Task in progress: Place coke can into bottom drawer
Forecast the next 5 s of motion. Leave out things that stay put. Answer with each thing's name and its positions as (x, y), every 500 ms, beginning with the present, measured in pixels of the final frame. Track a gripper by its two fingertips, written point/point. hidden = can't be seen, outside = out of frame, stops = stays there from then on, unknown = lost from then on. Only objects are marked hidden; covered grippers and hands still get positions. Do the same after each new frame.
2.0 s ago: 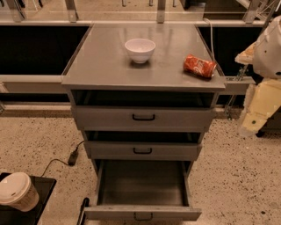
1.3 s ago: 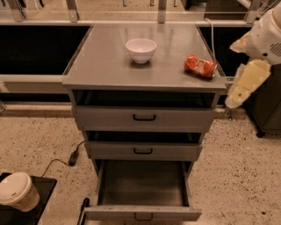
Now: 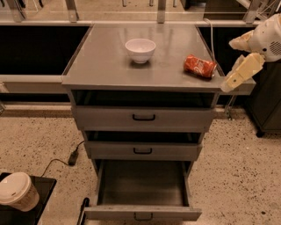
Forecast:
robot gripper: (224, 89)/(230, 44) (211, 80)/(220, 41) (198, 71)/(209, 39) (200, 66)/(213, 33) (199, 69)/(211, 38) (194, 75)/(206, 48) (190, 77)/(203, 52) (188, 77)/(199, 56) (187, 75)/(193, 62) stops

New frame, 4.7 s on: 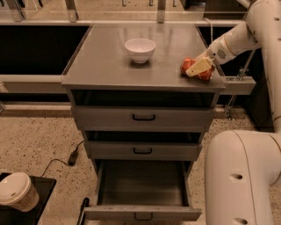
red coke can: (198, 69) (199, 69) (203, 69) (229, 61) (259, 47) (258, 52) (254, 70) (234, 109) (219, 132) (207, 145) (195, 159)
robot gripper: (187, 74)/(192, 63) (189, 74)/(194, 63) (194, 74)/(198, 62) (217, 67)/(222, 51) (245, 56)/(253, 32) (245, 62)/(253, 36) (240, 78)/(249, 54) (221, 115)/(229, 95) (207, 137)/(215, 118) (196, 150)/(203, 133) (185, 164)/(191, 147)

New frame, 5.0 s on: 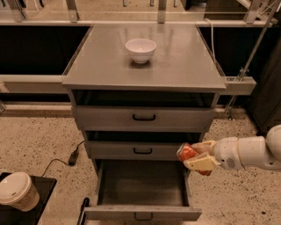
red coke can: (195, 159) (177, 173) (159, 188) (151, 185) (154, 186) (163, 187) (162, 187) (158, 187) stops
robot gripper: (185, 164)/(191, 147) (167, 179)/(173, 162) (149, 193)/(155, 177) (143, 191)/(148, 175) (146, 192)/(151, 176) (155, 192)/(160, 178) (155, 191)/(160, 179) (151, 190)/(156, 179) (150, 190)/(155, 180) stops

